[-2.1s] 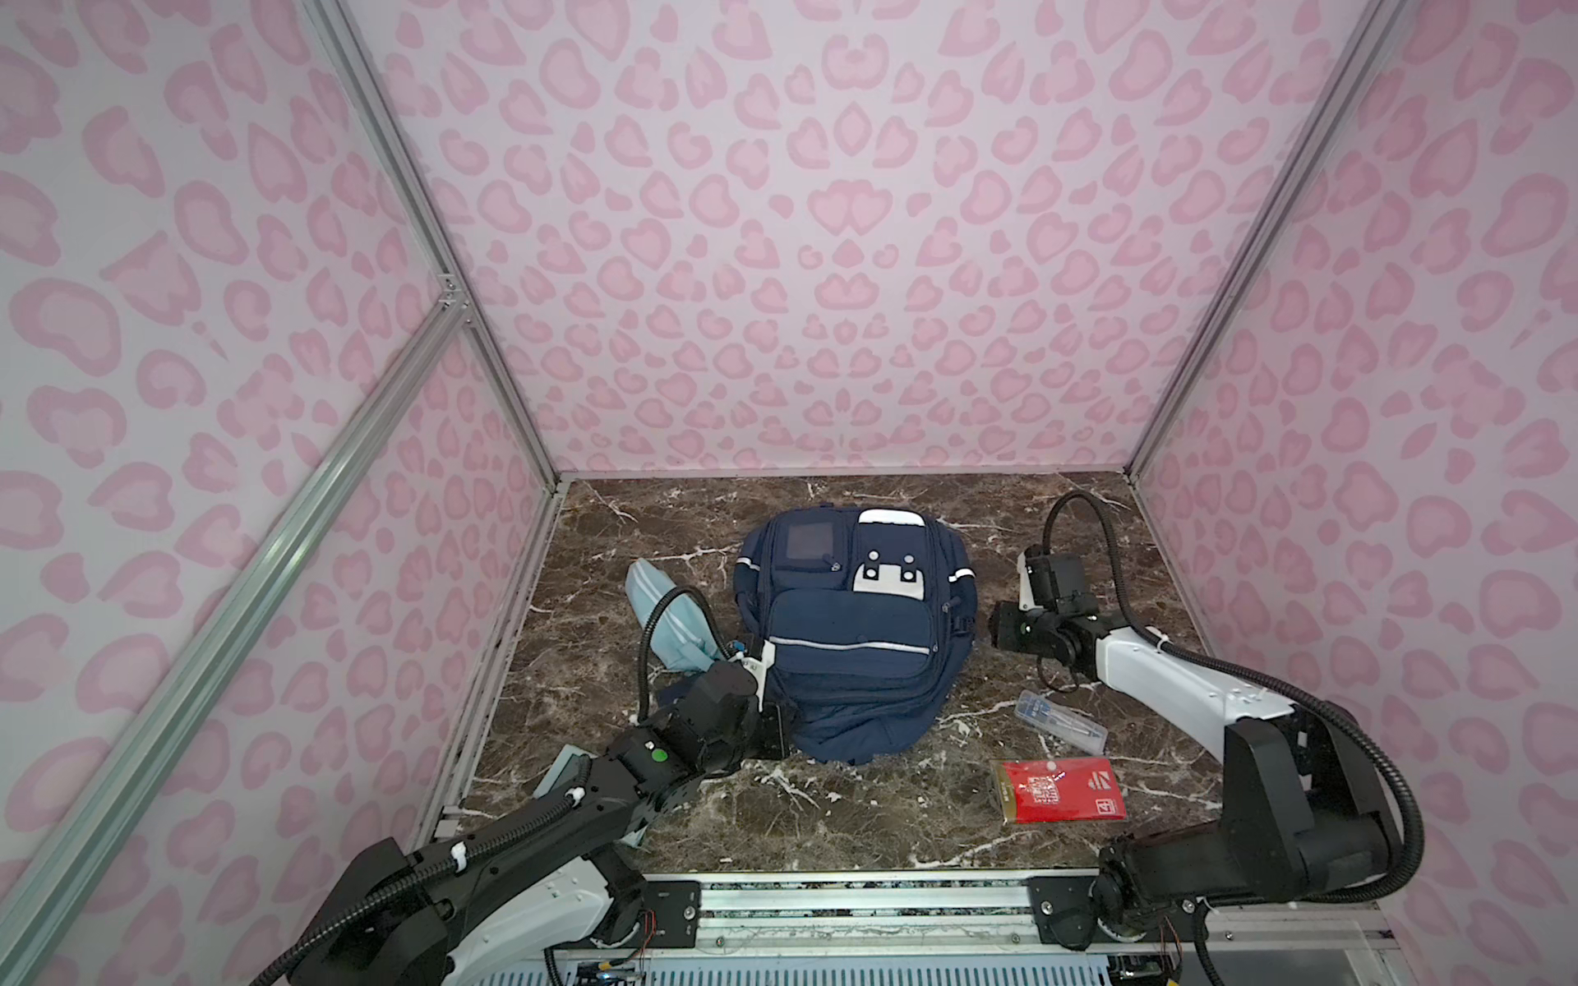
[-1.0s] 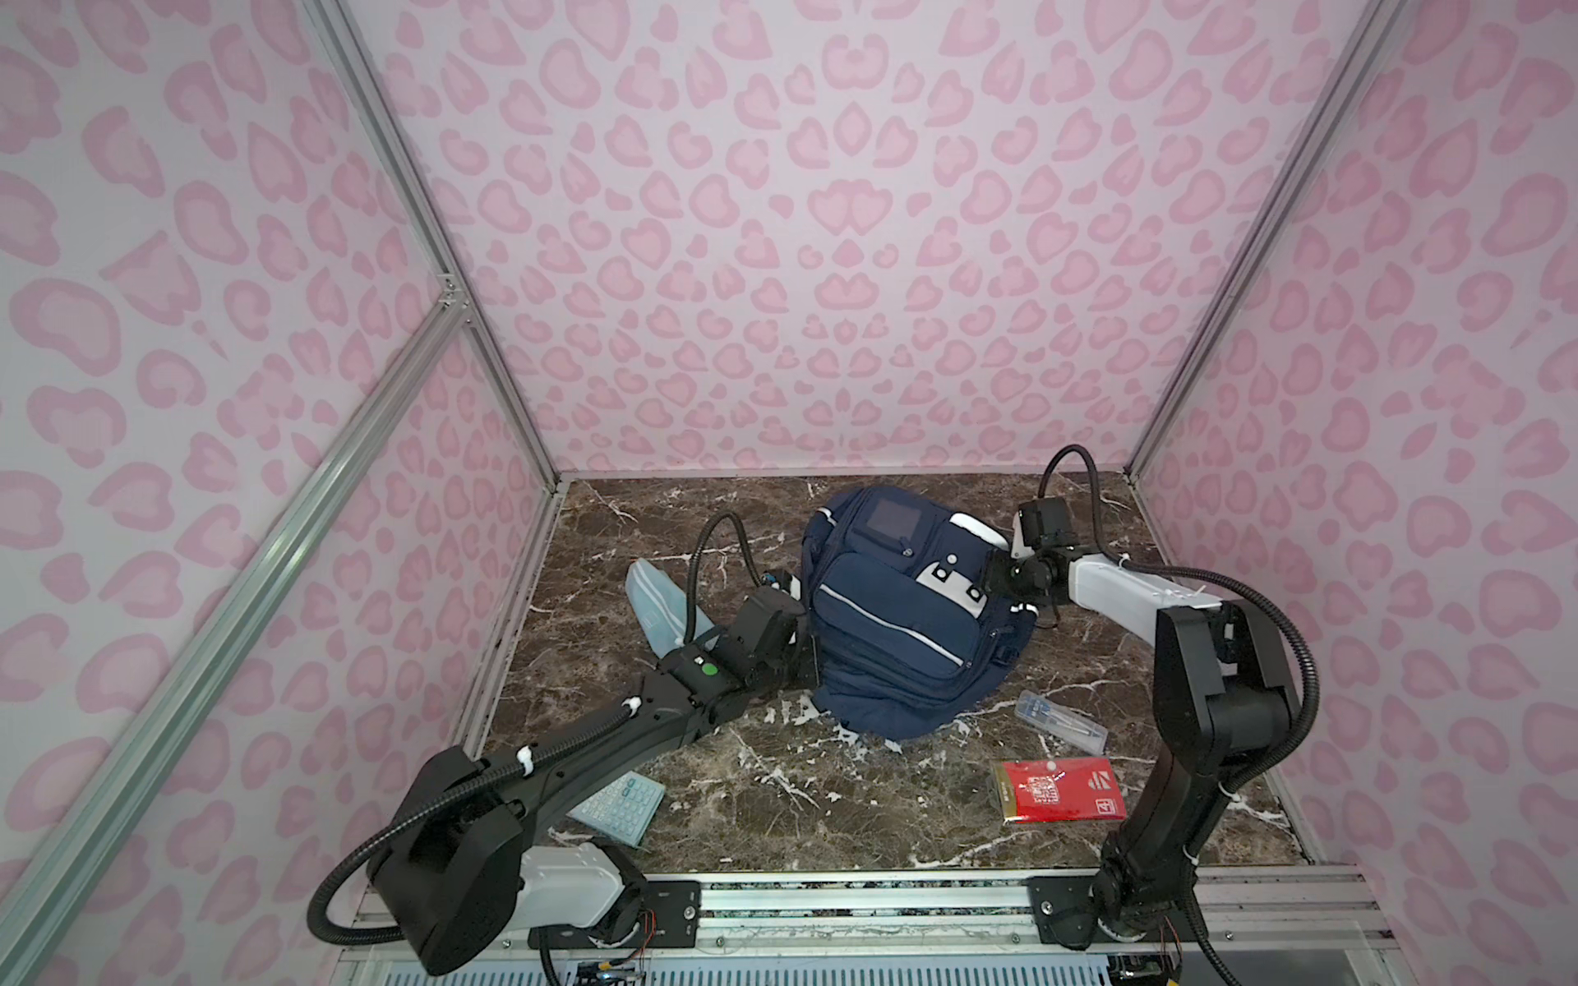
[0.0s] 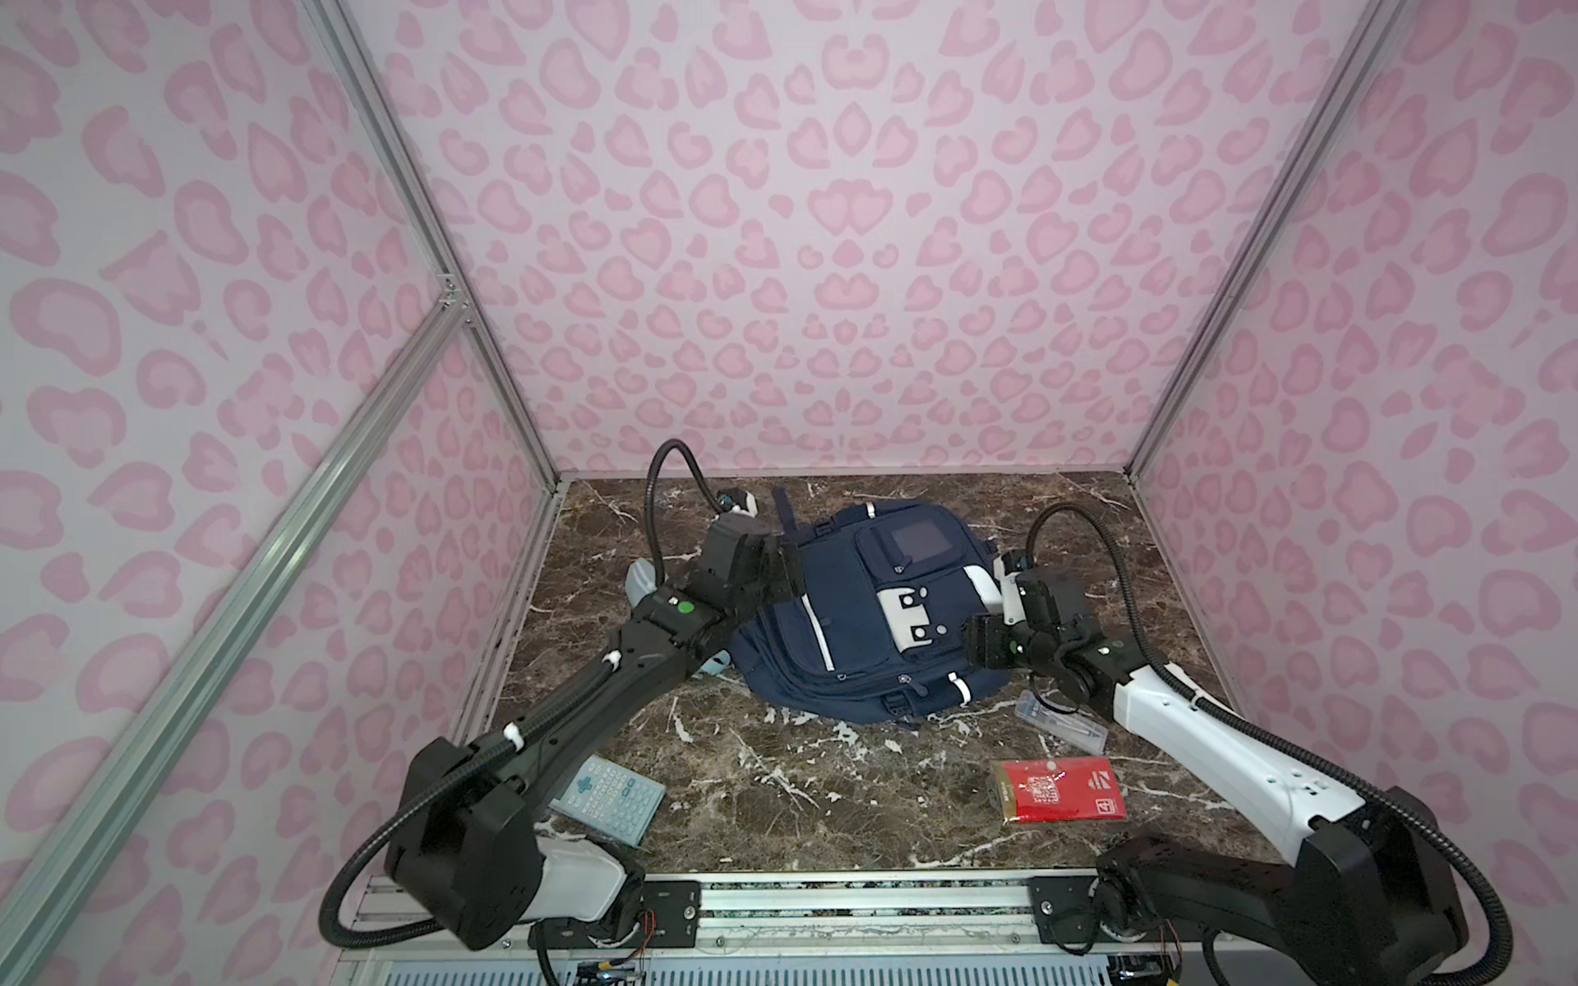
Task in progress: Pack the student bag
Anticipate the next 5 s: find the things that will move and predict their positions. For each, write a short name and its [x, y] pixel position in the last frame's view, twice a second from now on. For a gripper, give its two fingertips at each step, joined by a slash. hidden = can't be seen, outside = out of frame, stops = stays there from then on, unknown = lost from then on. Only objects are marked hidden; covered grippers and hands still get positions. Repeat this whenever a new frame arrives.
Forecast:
robot's left gripper: [757, 566]/[804, 559] [834, 686]/[835, 686] [819, 635]/[820, 635] [844, 673]/[883, 675] [880, 677]/[905, 679] [887, 671]/[908, 672] [881, 669]/[883, 669] [854, 657]/[855, 657] [866, 661]/[868, 661] [867, 675]/[869, 675] [837, 658]/[839, 658]
robot's right gripper: [957, 630]/[1000, 628] [934, 630]/[969, 625] [935, 661]/[977, 646] [915, 656]/[949, 635] [935, 645]/[936, 644] [932, 644]/[932, 644] [930, 644]/[931, 643] [922, 646]/[937, 638] [896, 663]/[913, 650] [872, 678]/[892, 660] [885, 663]/[886, 662]

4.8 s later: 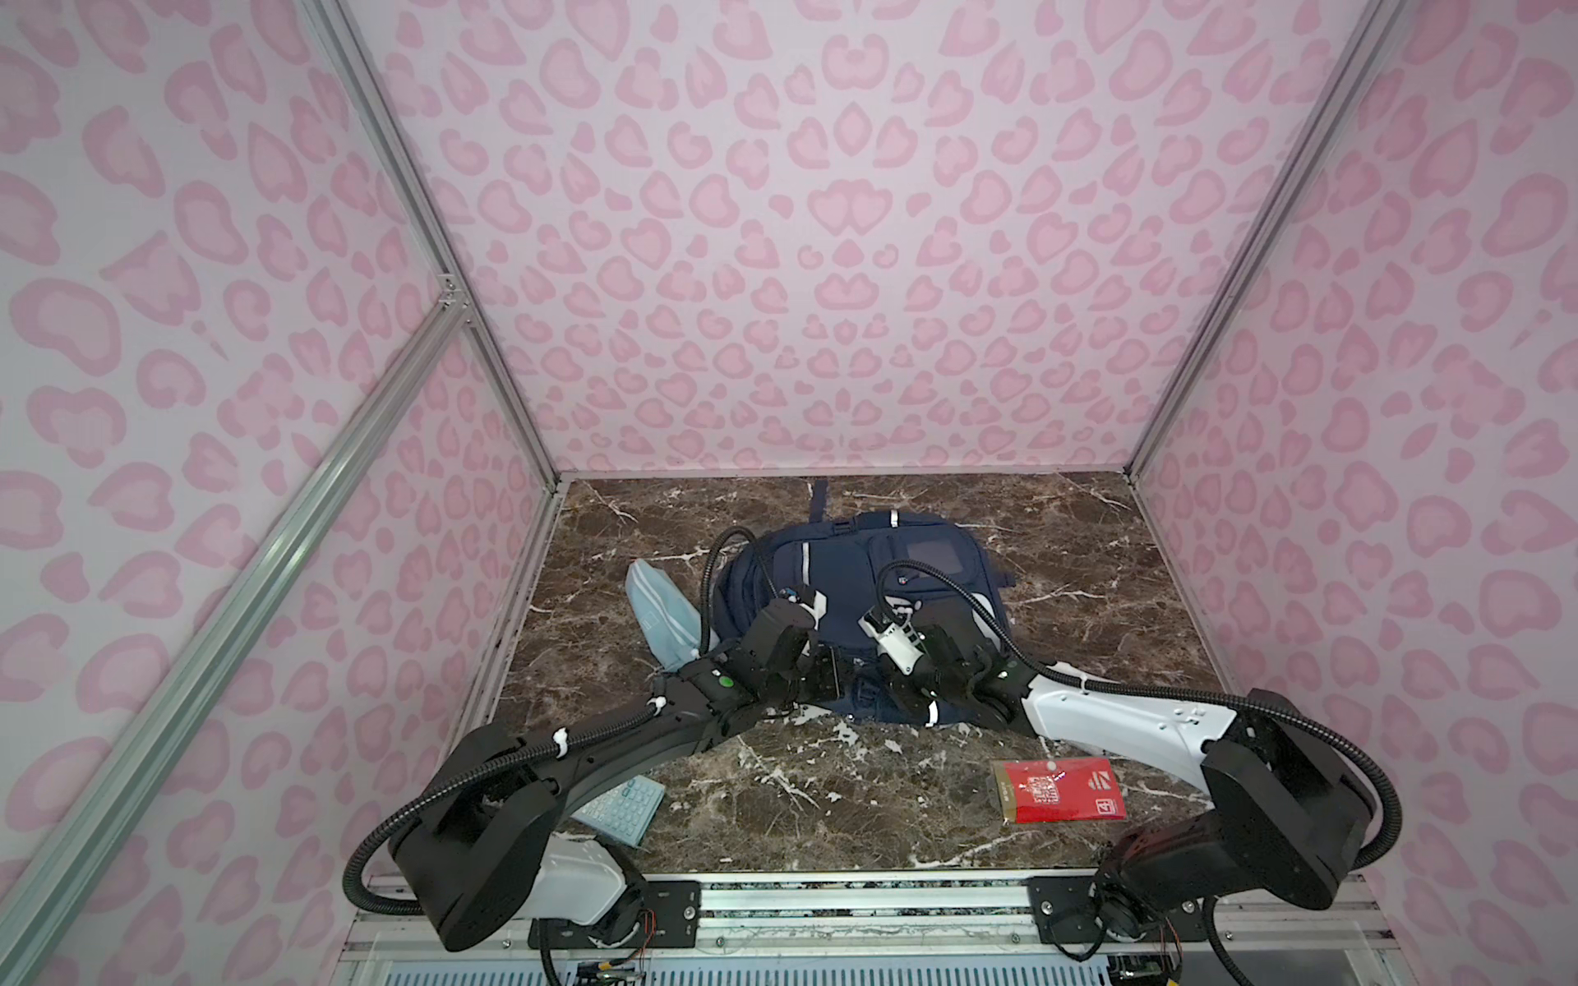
navy blue backpack: [860, 616] [910, 606] [919, 619] [920, 621] [920, 621] [914, 620] [908, 620] [903, 619] [909, 627] [921, 632] [933, 613]
robot's left gripper: [850, 669]/[852, 668] [791, 648]/[792, 648] [849, 652]/[866, 655] [862, 664]/[885, 672] [868, 679]/[880, 684] [875, 674]/[877, 674] [889, 686]/[891, 687] [843, 674]/[844, 675] [840, 653]/[842, 653] [812, 632]/[814, 632] [815, 628]/[816, 628]
robot's right gripper: [881, 668]/[882, 667] [924, 652]/[925, 651] [901, 660]/[930, 637] [891, 651]/[917, 633] [898, 656]/[924, 638] [885, 660]/[914, 639] [880, 651]/[884, 649] [896, 646]/[899, 645] [871, 679]/[904, 654] [900, 669]/[903, 667] [922, 636]/[925, 635]

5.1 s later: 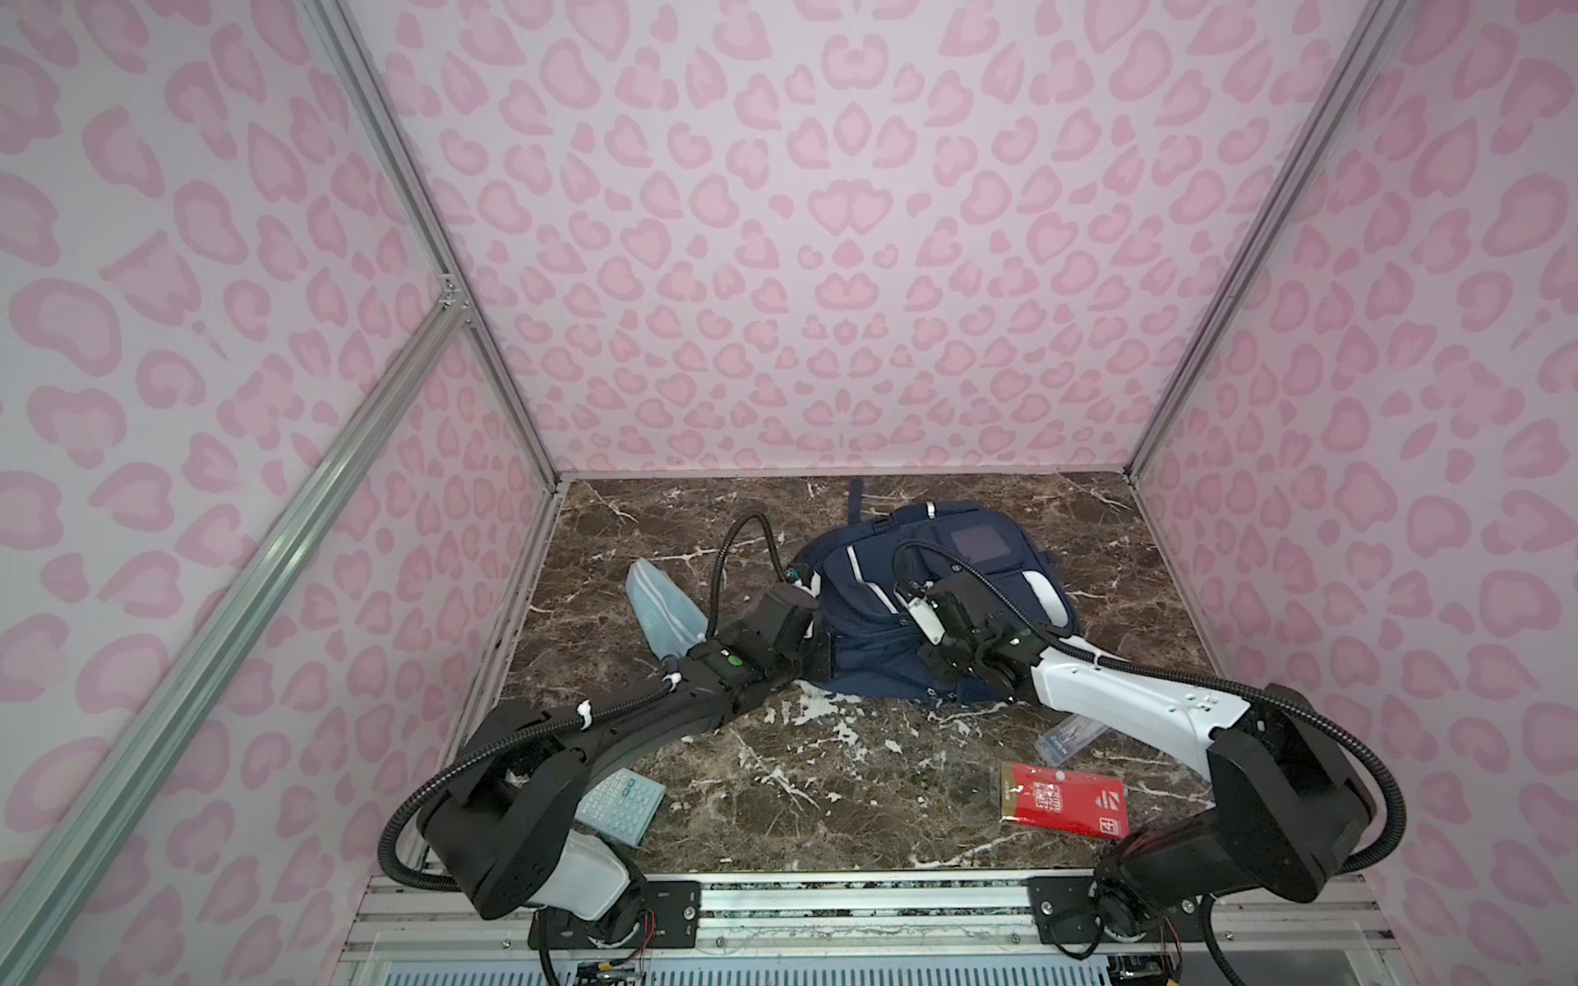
navy blue backpack: [934, 606] [933, 609] [927, 610] [927, 614] [920, 614] [885, 611] [890, 609] [893, 606] [894, 606] [882, 594] [873, 598]
robot's left gripper: [828, 642]/[829, 642] [876, 663]/[878, 663] [861, 666]/[863, 666] [807, 624]/[809, 624] [813, 641]/[815, 641] [868, 673]/[870, 674] [888, 674]/[890, 675] [844, 667]/[846, 667] [798, 607]/[800, 607] [788, 615]/[790, 615] [747, 612]/[805, 605]
robot's right gripper: [931, 636]/[936, 631] [895, 688]/[936, 652] [893, 670]/[894, 669] [912, 666]/[913, 666] [950, 615]/[951, 615] [917, 653]/[971, 624] [884, 689]/[906, 670] [914, 678]/[915, 677] [918, 680]/[919, 680] [947, 648]/[948, 648] [902, 671]/[956, 644]

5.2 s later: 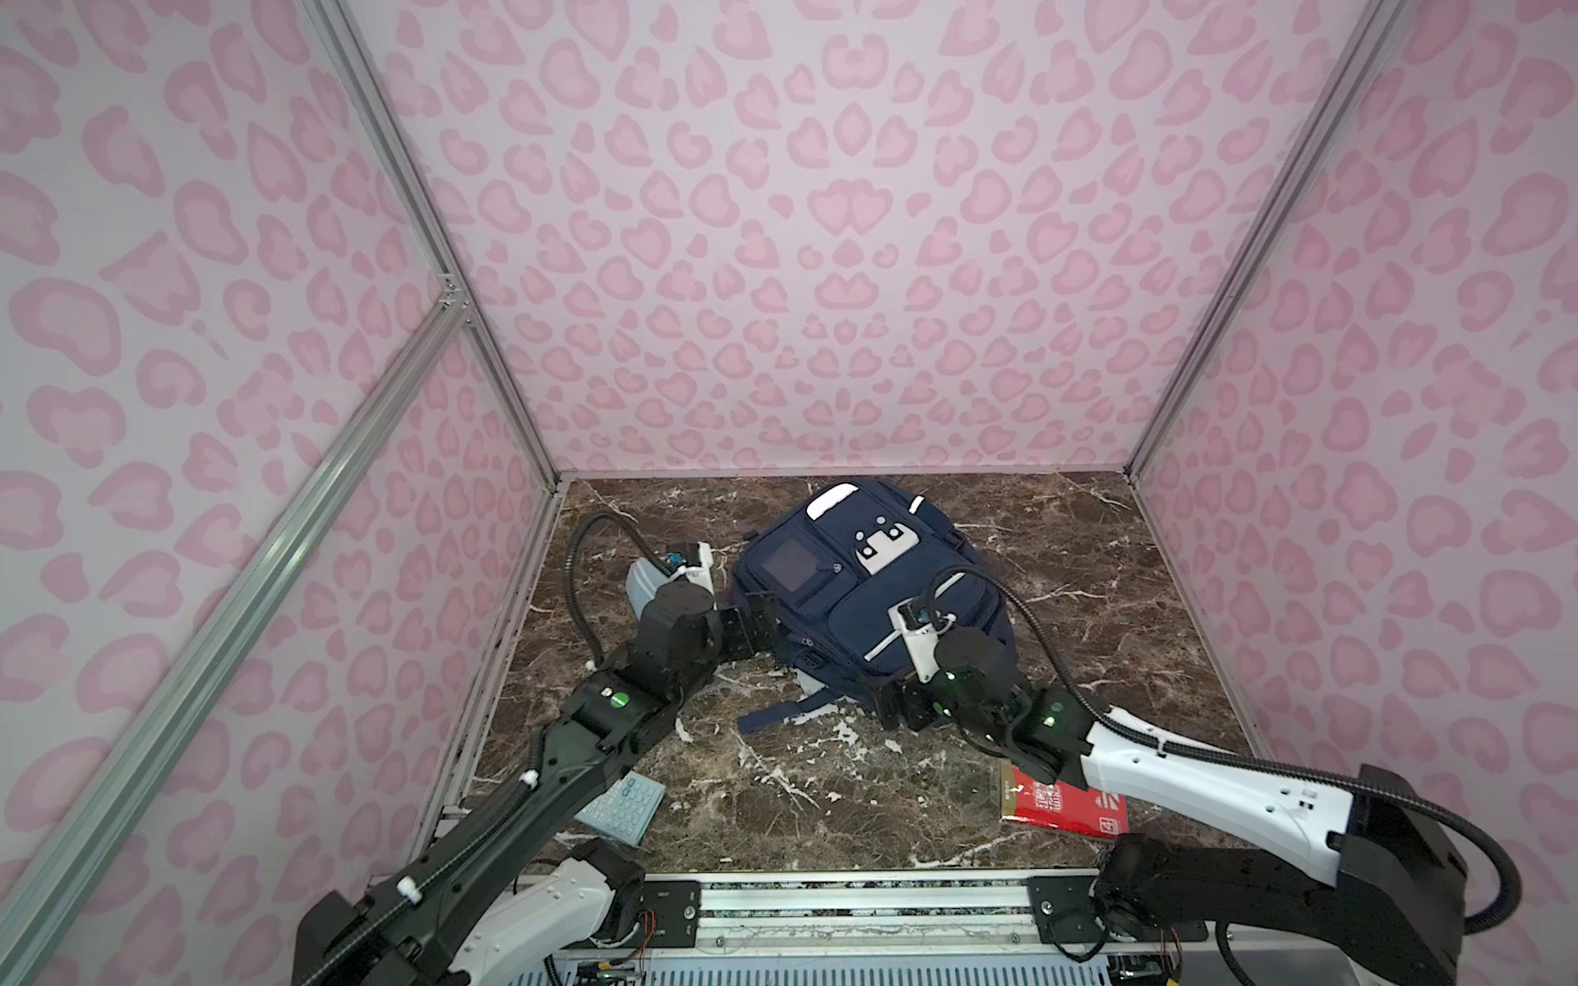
navy blue backpack: [870, 599] [870, 599] [870, 599] [870, 599] [870, 599] [870, 599] [868, 603] [870, 607] [858, 599] [816, 592] [816, 592]
light blue pencil pouch: [673, 616] [673, 616] [661, 634] [802, 584] [936, 580] [1036, 600] [995, 600] [912, 614] hidden hidden hidden
robot's left gripper: [713, 606]/[772, 596] [628, 668]/[681, 637] [643, 675]/[693, 644] [754, 637]/[800, 637] [873, 632]/[928, 658] [931, 633]/[932, 634] [884, 554]/[887, 554] [879, 546]/[881, 547] [863, 552]/[865, 552] [852, 615]/[860, 615] [849, 630]/[908, 642]
robot's right gripper: [857, 679]/[908, 649] [694, 647]/[738, 624] [680, 648]/[681, 647] [795, 624]/[795, 624] [1007, 595]/[1008, 595] [1058, 622]/[1058, 622] [1016, 619]/[1016, 619] [892, 600]/[893, 600] [833, 592]/[861, 597] [903, 613]/[956, 625] [1011, 663]/[1068, 694]

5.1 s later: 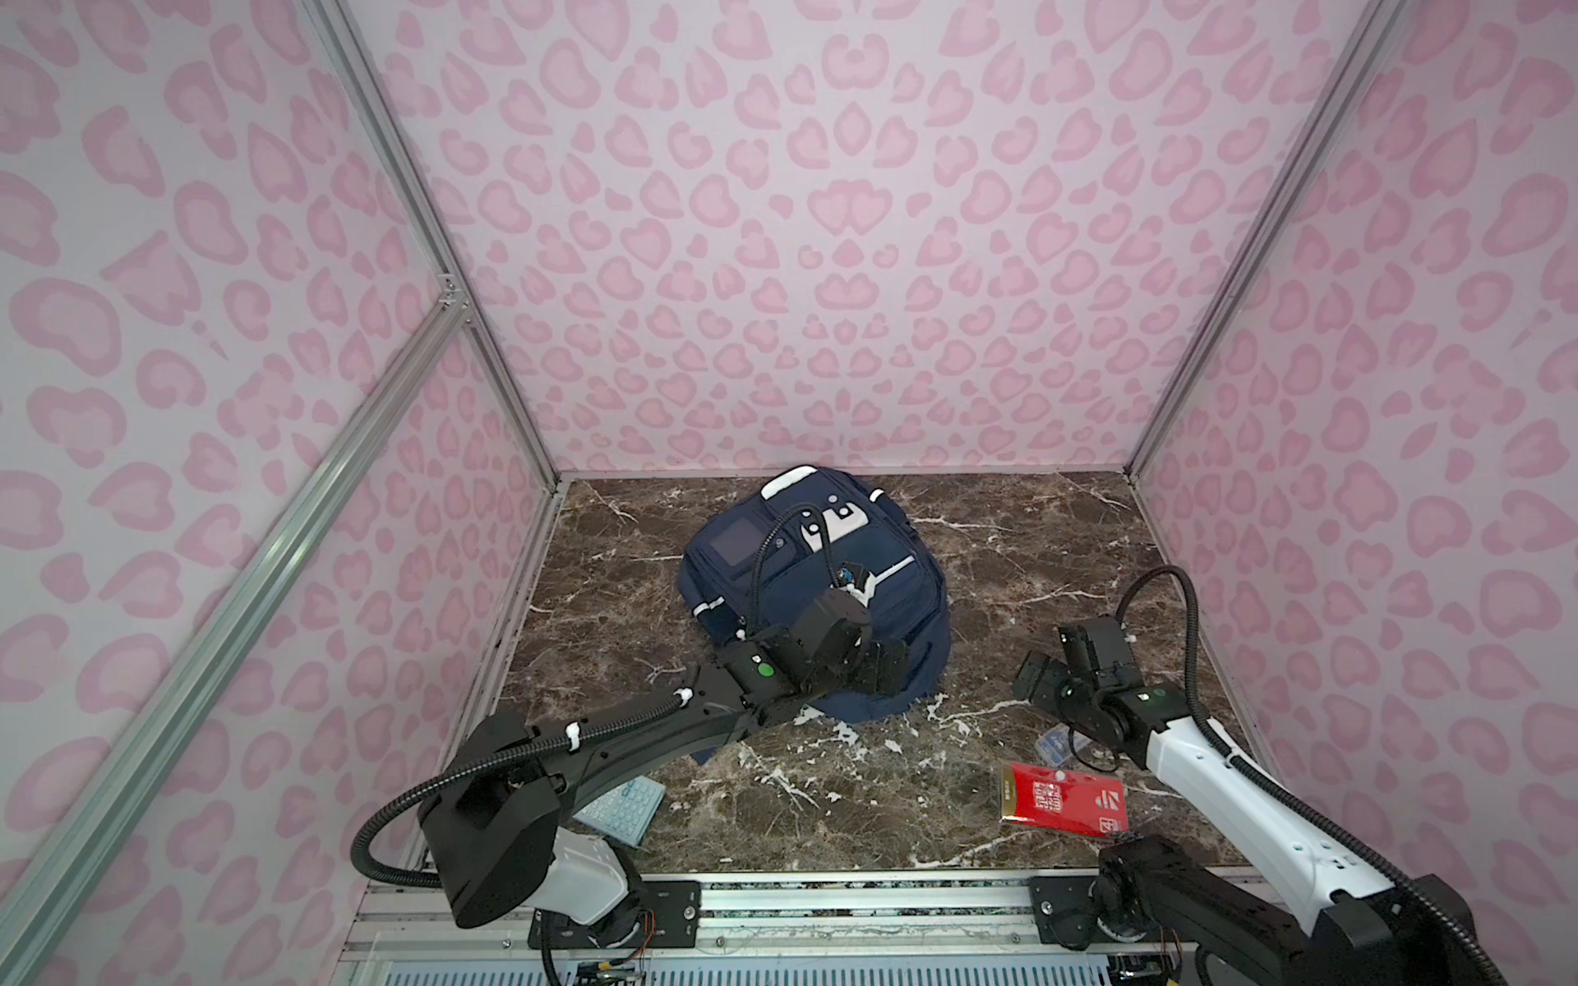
clear plastic case: [1073, 732] [1065, 735] [1041, 732] [997, 709] hidden hidden hidden hidden hidden hidden hidden
flat red packet: [1063, 799] [1063, 799] [1063, 799] [1063, 799] [1063, 799] [1063, 799] [1063, 799] [1063, 799] [1063, 799] [1042, 776] [1019, 747]
robot's left gripper: [848, 636]/[908, 651] [824, 645]/[885, 664] [834, 610]/[887, 633] [851, 583]/[853, 583] [854, 576]/[857, 576] [853, 575]/[855, 575] [846, 603]/[873, 604] [857, 631]/[917, 646] [881, 662]/[943, 683] [876, 659]/[937, 680] [865, 674]/[926, 695]
robot's right gripper: [1019, 674]/[1076, 706] [1046, 711]/[1094, 740] [1008, 682]/[1040, 692] [985, 682]/[1006, 687] [872, 598]/[889, 603] [834, 591]/[865, 604] [920, 634]/[978, 646] [987, 690]/[1046, 719] [1022, 760]/[1077, 814] [1022, 775]/[1073, 833] [974, 709]/[1033, 736]

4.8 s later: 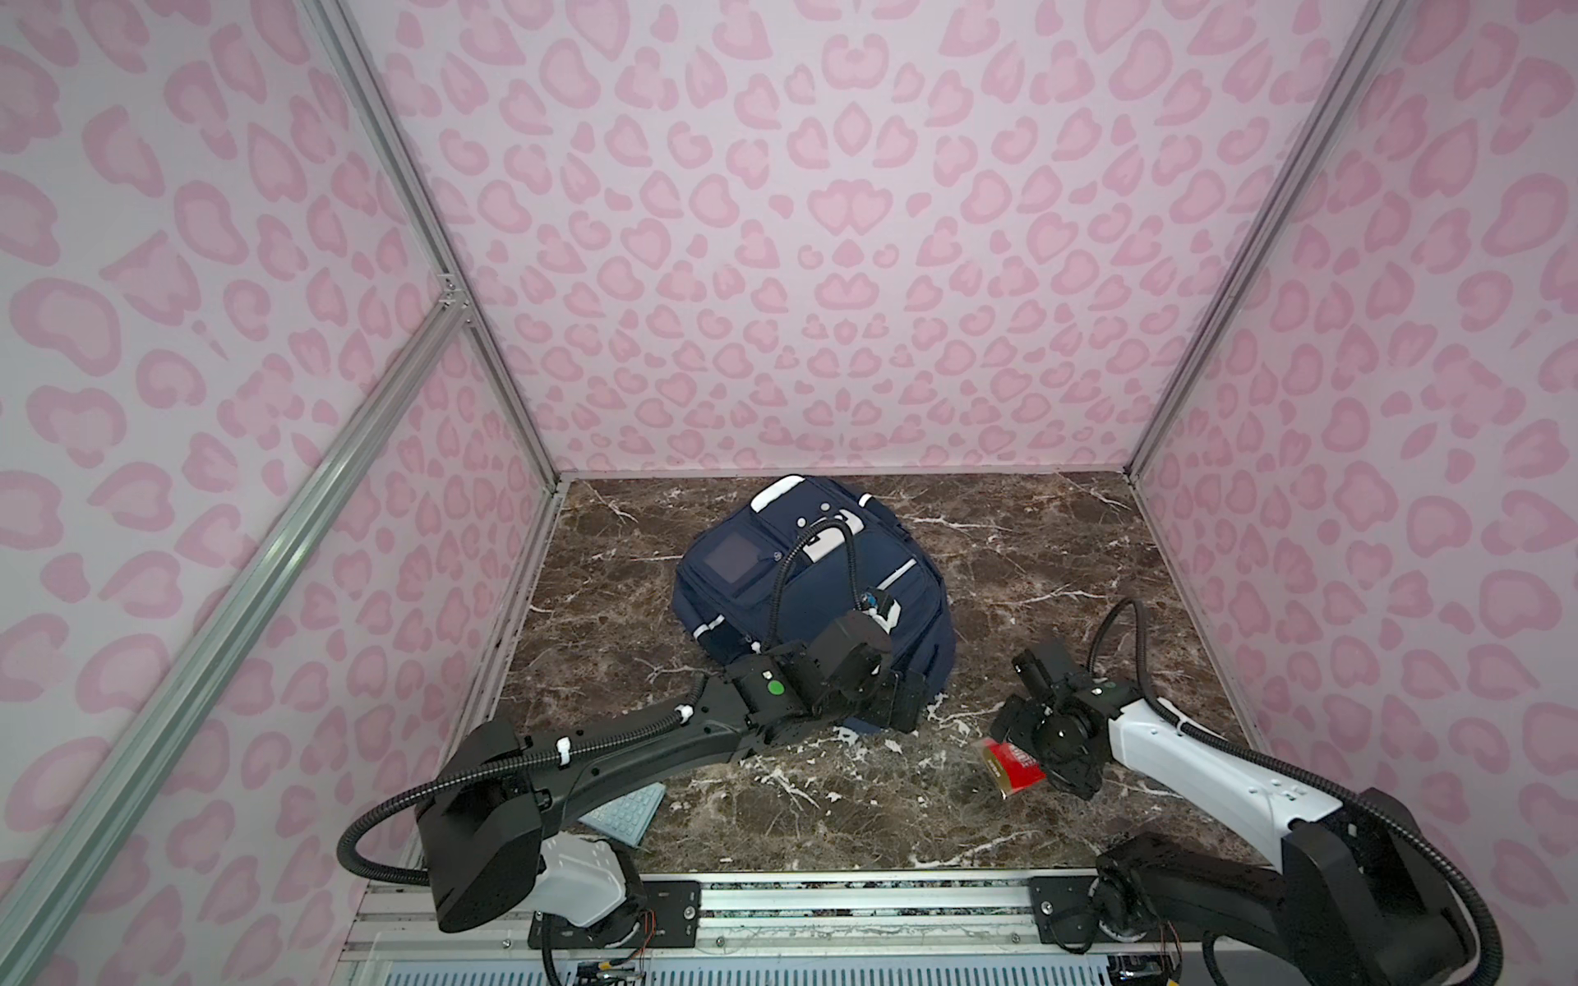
flat red packet: [1026, 757] [1006, 728] [1001, 720] [997, 722] [1009, 706] [1028, 674] [1019, 646] [955, 640] [868, 592] hidden hidden
robot's left gripper: [868, 670]/[928, 691] [935, 699]/[974, 714] [990, 699]/[990, 699] [982, 690]/[982, 690] [988, 699]/[989, 699] [959, 641]/[1012, 656] [864, 613]/[908, 633] [860, 571]/[862, 572] [845, 559]/[847, 559] [855, 572]/[858, 572] [860, 597]/[881, 597]
robot's right gripper: [996, 731]/[1054, 770] [990, 695]/[1046, 724] [1013, 705]/[1045, 732] [999, 699]/[1022, 720] [1007, 694]/[1011, 698] [1036, 658]/[1037, 659] [1022, 633]/[1023, 633] [959, 627]/[960, 628] [856, 574]/[857, 574] [843, 574]/[855, 583] [904, 613]/[930, 621]

